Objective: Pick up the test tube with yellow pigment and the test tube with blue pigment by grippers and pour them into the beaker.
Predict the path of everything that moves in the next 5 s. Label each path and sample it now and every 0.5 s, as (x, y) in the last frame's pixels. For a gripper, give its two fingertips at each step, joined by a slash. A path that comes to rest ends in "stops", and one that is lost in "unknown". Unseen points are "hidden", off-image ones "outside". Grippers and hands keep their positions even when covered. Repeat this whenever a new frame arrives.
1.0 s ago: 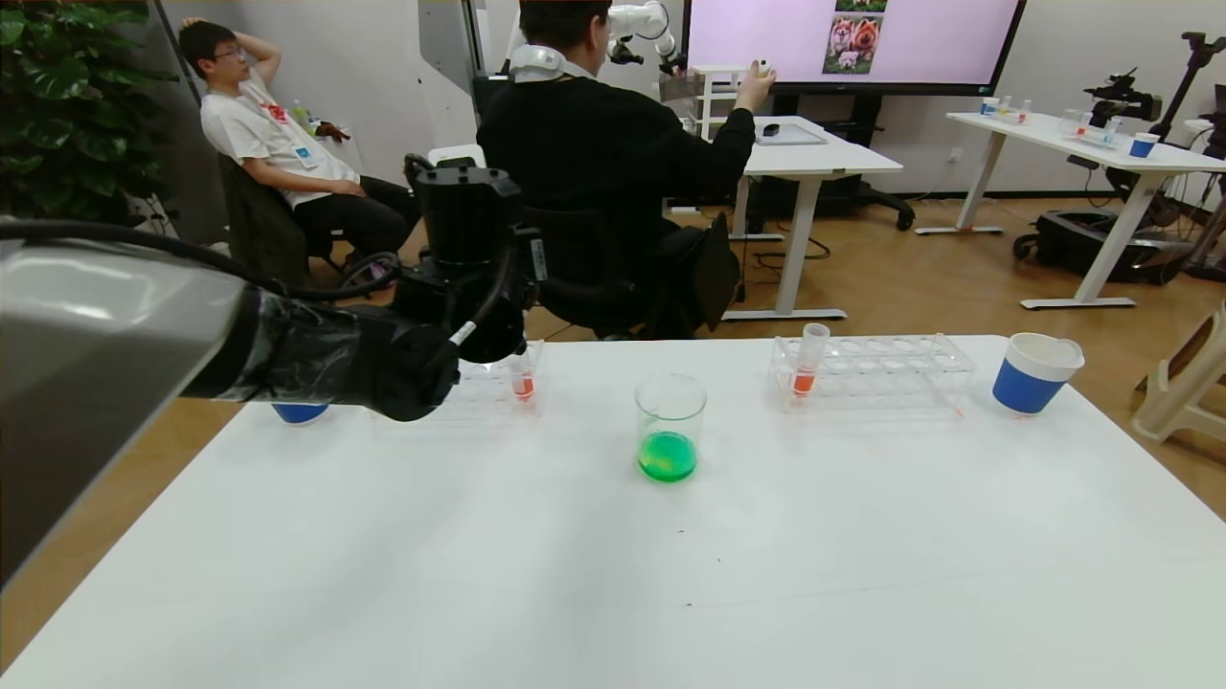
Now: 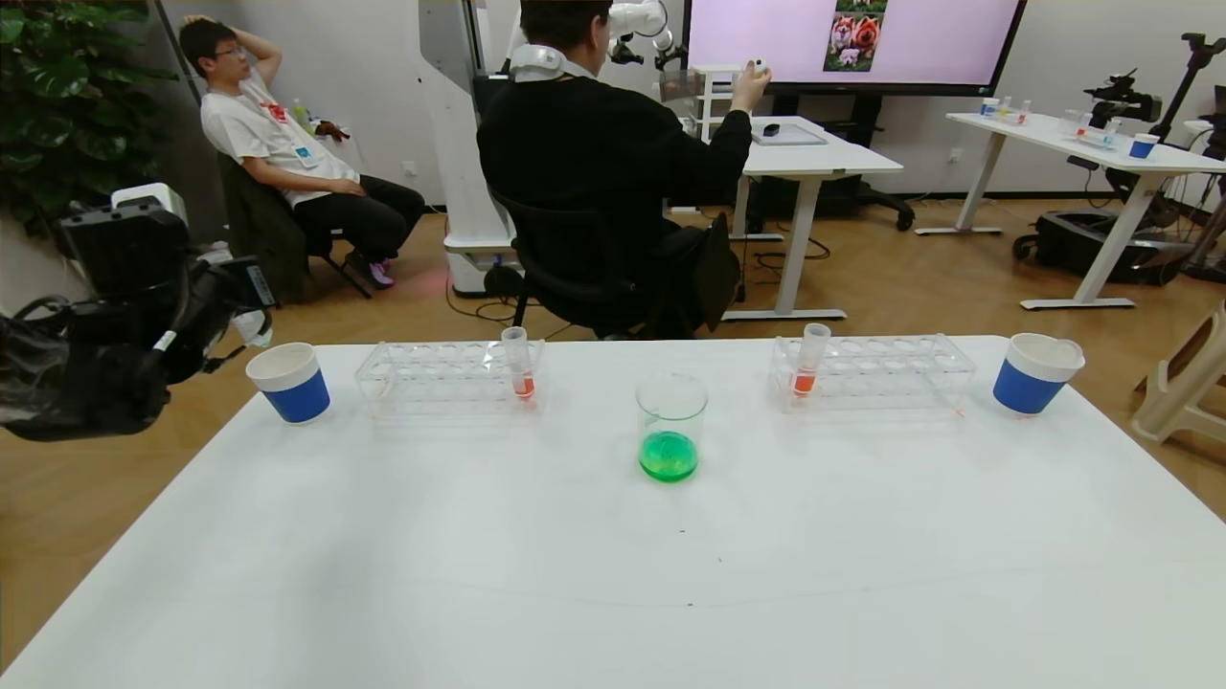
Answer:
clear empty test tube: (234, 322) (248, 336) (262, 350) (275, 360) (288, 369) hidden (295, 373) stops
black robot gripper: (211, 295)/(234, 297) (227, 314)/(250, 315) (243, 332)/(266, 333) (245, 336)/(286, 334) (245, 338)/(307, 333) (284, 309)/(365, 303) (278, 260)/(380, 255) (140, 223)/(247, 215) outside outside outside

